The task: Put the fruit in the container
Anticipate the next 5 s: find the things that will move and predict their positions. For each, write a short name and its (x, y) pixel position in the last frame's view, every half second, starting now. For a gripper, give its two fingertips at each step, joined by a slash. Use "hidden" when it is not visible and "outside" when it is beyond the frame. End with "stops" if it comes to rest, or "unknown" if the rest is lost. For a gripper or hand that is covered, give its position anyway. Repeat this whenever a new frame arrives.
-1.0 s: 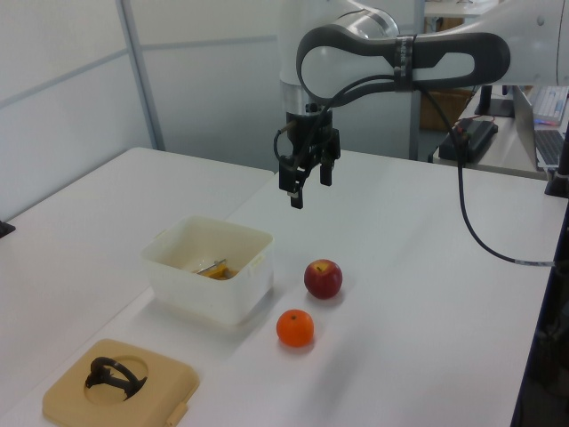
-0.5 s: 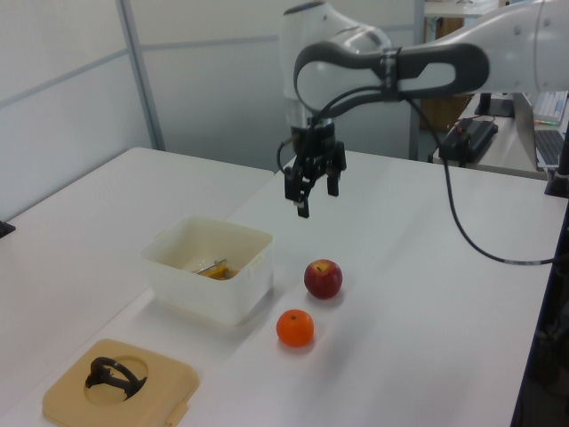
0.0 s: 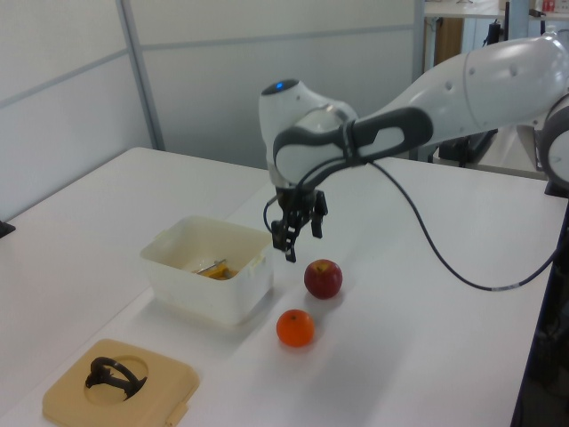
red apple: (323, 279) (323, 281) (326, 284) (324, 275) (291, 236) (233, 224) (230, 256) (244, 263) stops
orange: (295, 328) (295, 328) (295, 328) (295, 328) (295, 328) (295, 328) (295, 328) (295, 328) (295, 328) (295, 327) (281, 300)
gripper: (317, 237)/(292, 260) (322, 267)/(301, 292) (328, 268)/(307, 294) (344, 273)/(325, 298) (322, 224)/(300, 248) (249, 217)/(222, 235) (237, 221)/(204, 237) (268, 251)/(241, 273) (295, 287)/(276, 314) (304, 312)/(289, 342) (290, 288)/(276, 313)

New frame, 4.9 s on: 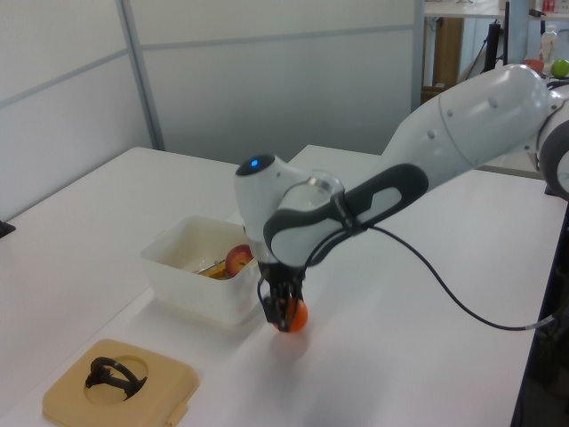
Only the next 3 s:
orange: (290, 315) (247, 245) (207, 251) (199, 272) (194, 284) stops
gripper: (298, 305)/(285, 330) (260, 237)/(242, 258) (219, 244)/(196, 260) (232, 241)/(202, 258) (291, 236)/(262, 260) (320, 202)/(290, 227) (319, 200)/(289, 224)

